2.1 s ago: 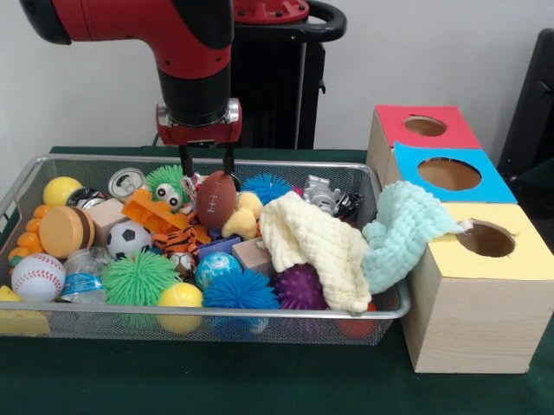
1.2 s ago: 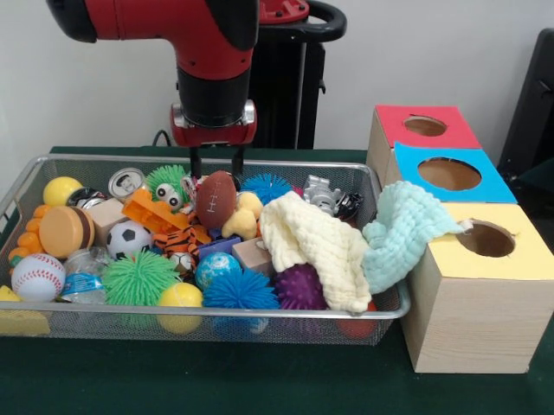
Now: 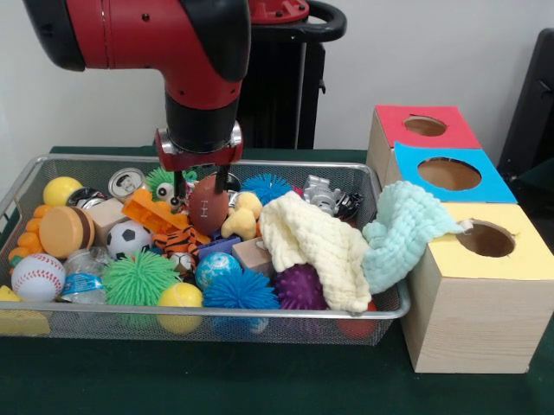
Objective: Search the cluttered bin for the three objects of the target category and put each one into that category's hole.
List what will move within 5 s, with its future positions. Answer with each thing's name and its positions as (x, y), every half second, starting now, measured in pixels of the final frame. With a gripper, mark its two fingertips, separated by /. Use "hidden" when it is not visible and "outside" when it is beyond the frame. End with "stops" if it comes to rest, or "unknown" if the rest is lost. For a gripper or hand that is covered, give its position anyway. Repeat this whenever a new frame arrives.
small brown football: (209, 205) (200, 198) (195, 200) (214, 222) stops
gripper: (208, 188)/(180, 194) (195, 179)/(167, 187) (180, 176)/(151, 184) (164, 171)/(134, 178) (161, 171)/(131, 178) (175, 181)/(146, 190) (191, 197)/(162, 206) (195, 197)/(166, 206) (203, 197)/(174, 207) (209, 199)/(181, 209) (218, 190)/(192, 200)

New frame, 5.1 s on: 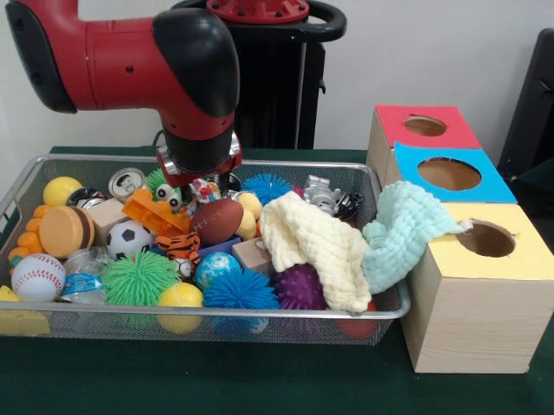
crumpled multicolored paper: (204, 196) (209, 195) (207, 196) (200, 198) (183, 194) (163, 181) (170, 161) (194, 137) (238, 114) (310, 100) (379, 90)
gripper: (218, 190)/(192, 200) (224, 184)/(199, 195) (209, 190)/(209, 190) (208, 191)/(208, 191) (171, 190)/(171, 190) (151, 170)/(151, 170) (174, 150)/(174, 150) (200, 116)/(200, 116) (260, 74)/(260, 74) (337, 59)/(337, 59) (414, 39)/(414, 39)

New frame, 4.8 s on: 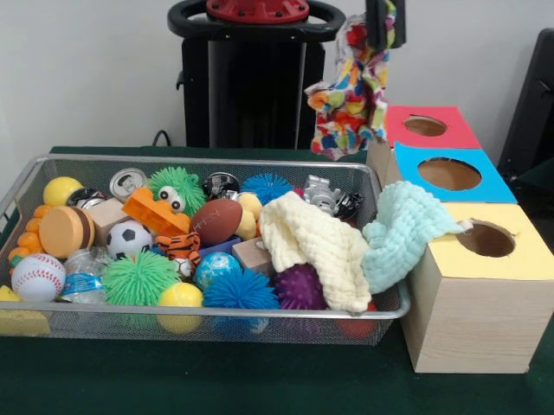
crumpled multicolored paper: (353, 95) (417, 83) (462, 83) (451, 120) (436, 162) (466, 169) (521, 167) (518, 182) (498, 197) (503, 214) (495, 221)
gripper: (375, 48)/(375, 48) (451, 30)/(451, 30) (508, 19)/(508, 19) (495, 57)/(495, 57) (469, 119)/(469, 119) (494, 127)/(494, 127) outside outside (535, 150)/(535, 150) (539, 172)/(539, 172) (530, 190)/(530, 190)

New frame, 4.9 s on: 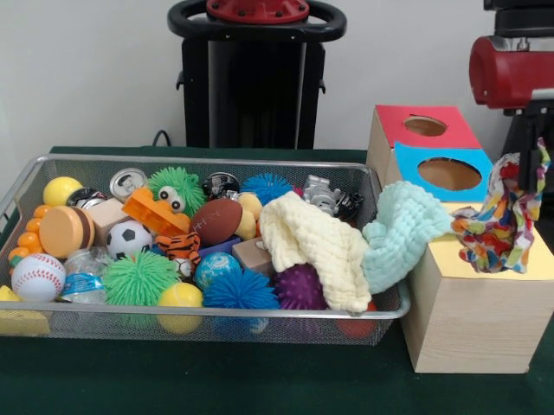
crumpled multicolored paper: (499, 220) (468, 222) (477, 218) (490, 204) (494, 189) (486, 192) (480, 210) (480, 224) (484, 234) (483, 237) (479, 237)
gripper: (531, 189)/(531, 189) (497, 196)/(497, 196) (496, 198)/(496, 198) (526, 187)/(526, 187) (523, 161)/(523, 161) (512, 158)/(512, 158) (494, 183)/(494, 183) (487, 201)/(487, 201) (490, 237)/(490, 237) (486, 246)/(486, 246) (480, 243)/(480, 243)

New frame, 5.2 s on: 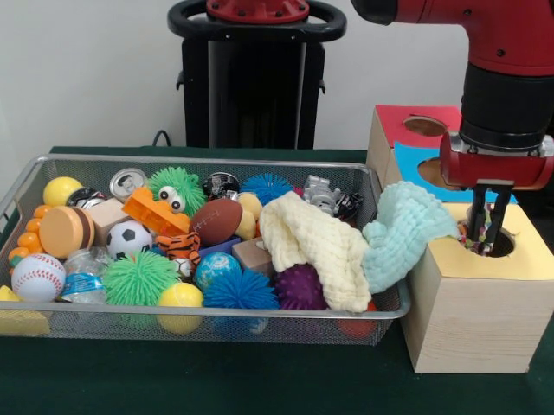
gripper: (477, 239)/(477, 239) (472, 238)/(472, 238) (466, 262)/(466, 262) (459, 276)/(459, 276) (480, 278)/(451, 276) (480, 277)/(451, 276) (462, 277)/(462, 277) (461, 276)/(461, 276) (480, 276)/(450, 274) (480, 275)/(450, 273) (481, 266)/(451, 265)

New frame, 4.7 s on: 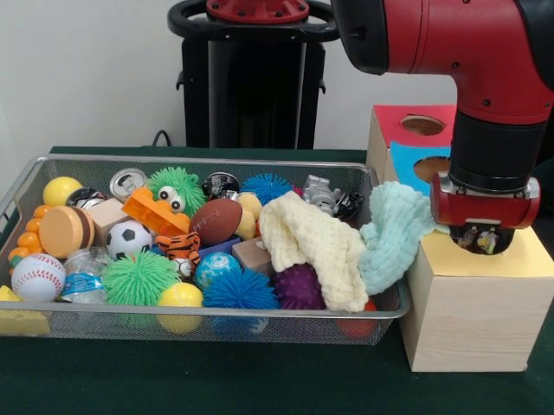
gripper: (480, 273)/(450, 272) (485, 258)/(453, 256) (488, 240)/(455, 238) (488, 240)/(455, 238) (487, 241)/(454, 239) (489, 247)/(457, 244) (489, 248)/(457, 244) (475, 249)/(463, 247) (462, 247)/(462, 247) (462, 248)/(462, 248) (454, 255)/(411, 250)

